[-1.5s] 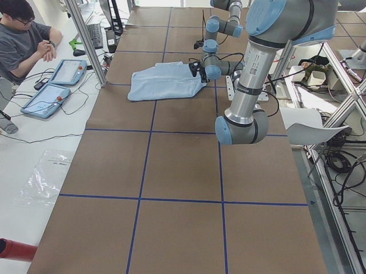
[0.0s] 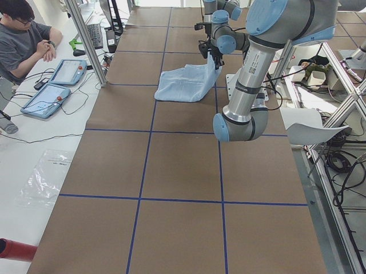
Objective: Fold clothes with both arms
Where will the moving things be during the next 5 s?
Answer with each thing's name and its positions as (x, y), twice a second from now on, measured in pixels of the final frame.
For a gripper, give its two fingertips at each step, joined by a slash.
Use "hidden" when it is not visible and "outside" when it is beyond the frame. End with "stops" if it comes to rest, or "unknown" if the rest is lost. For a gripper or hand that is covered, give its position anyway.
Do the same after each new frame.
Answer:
light blue shirt: (188, 82) (184, 82) (180, 83) stops
robot's left gripper: (219, 69)/(219, 69) (195, 75)/(195, 75) (179, 82)/(179, 81) (172, 84)/(172, 84) (165, 86)/(165, 85) (164, 85)/(164, 85) (164, 87)/(160, 81) (160, 91)/(155, 80) (146, 104)/(147, 92) (130, 139)/(137, 126) (142, 177)/(151, 160)
robot's right gripper: (214, 54)/(215, 54) (192, 57)/(193, 57) (176, 64)/(176, 64) (169, 68)/(169, 68) (167, 69)/(167, 69) (166, 70)/(166, 70) (161, 69)/(166, 66) (155, 61)/(161, 57) (152, 43)/(155, 37) (157, 23)/(156, 18) (170, 6)/(167, 1)

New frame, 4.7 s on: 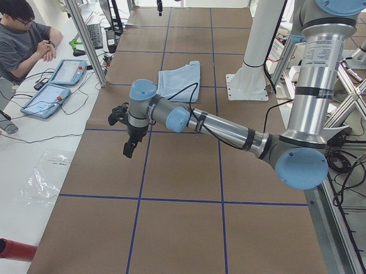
robot's left gripper: (131, 161)/(141, 146) (145, 185)/(155, 167) (149, 195)/(157, 177) (158, 201)/(164, 181) (162, 199)/(166, 179) stops
robot's right gripper: (163, 14)/(161, 9) (174, 3)/outside (178, 3)/outside (180, 5)/(178, 0) (181, 6)/(180, 1) (183, 5)/(183, 1) stops

